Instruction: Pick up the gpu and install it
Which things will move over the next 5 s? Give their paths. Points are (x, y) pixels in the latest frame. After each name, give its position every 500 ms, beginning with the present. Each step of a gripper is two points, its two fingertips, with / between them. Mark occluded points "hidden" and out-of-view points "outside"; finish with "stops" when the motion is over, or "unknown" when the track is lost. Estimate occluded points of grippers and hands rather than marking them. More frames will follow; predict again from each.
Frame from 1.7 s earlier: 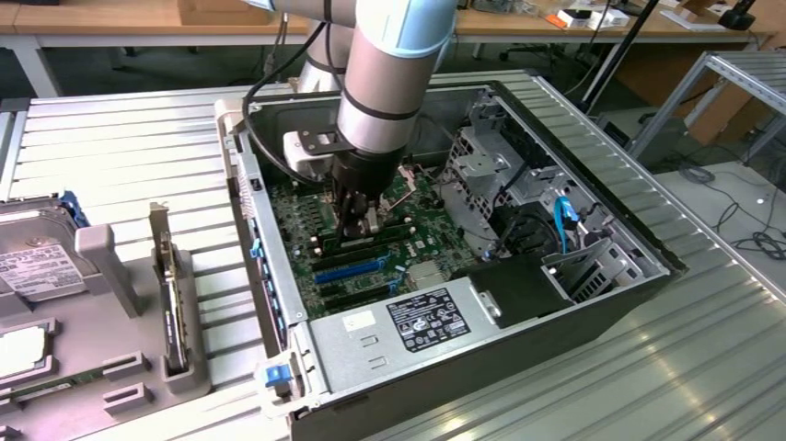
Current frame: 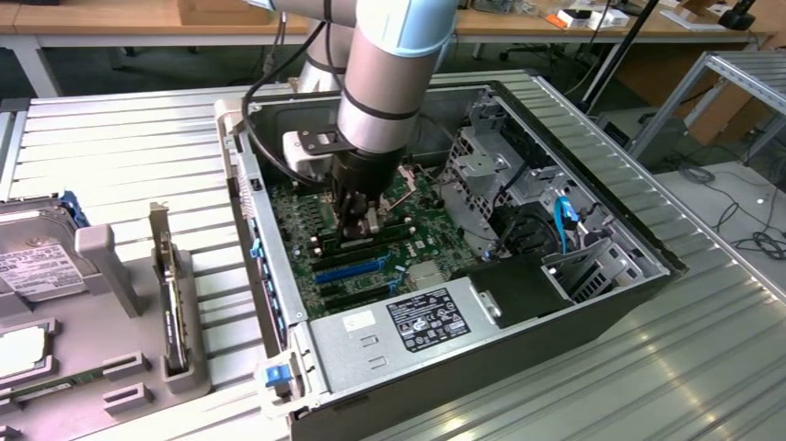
gripper: (344, 238)/(345, 238) (340, 239)/(340, 239) (338, 237)/(339, 237) (336, 238)/(336, 238) (335, 239)/(336, 239) (335, 240)/(335, 240) (335, 240)/(335, 240) (335, 240)/(335, 241) (337, 237)/(337, 237) (347, 233)/(347, 234) (367, 228)/(367, 228)

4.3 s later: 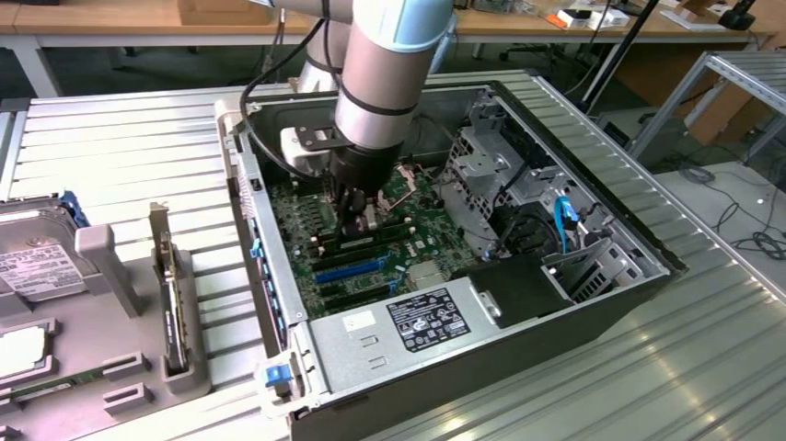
gripper: (342, 235)/(342, 235) (360, 230)/(360, 230) (384, 223)/(385, 224) (405, 218)/(406, 218) (405, 219)/(406, 219) (405, 221)/(405, 221) (405, 222)/(405, 222) (407, 218)/(408, 218) (397, 218)/(397, 218) (382, 218)/(382, 218) (376, 208)/(376, 209)

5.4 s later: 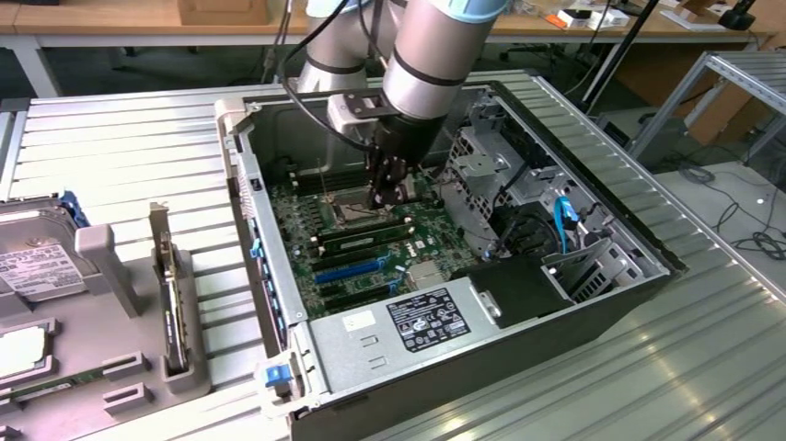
gripper: (374, 203)/(374, 204) (373, 200)/(373, 201) (373, 192)/(374, 192) (375, 189)/(375, 189) stops

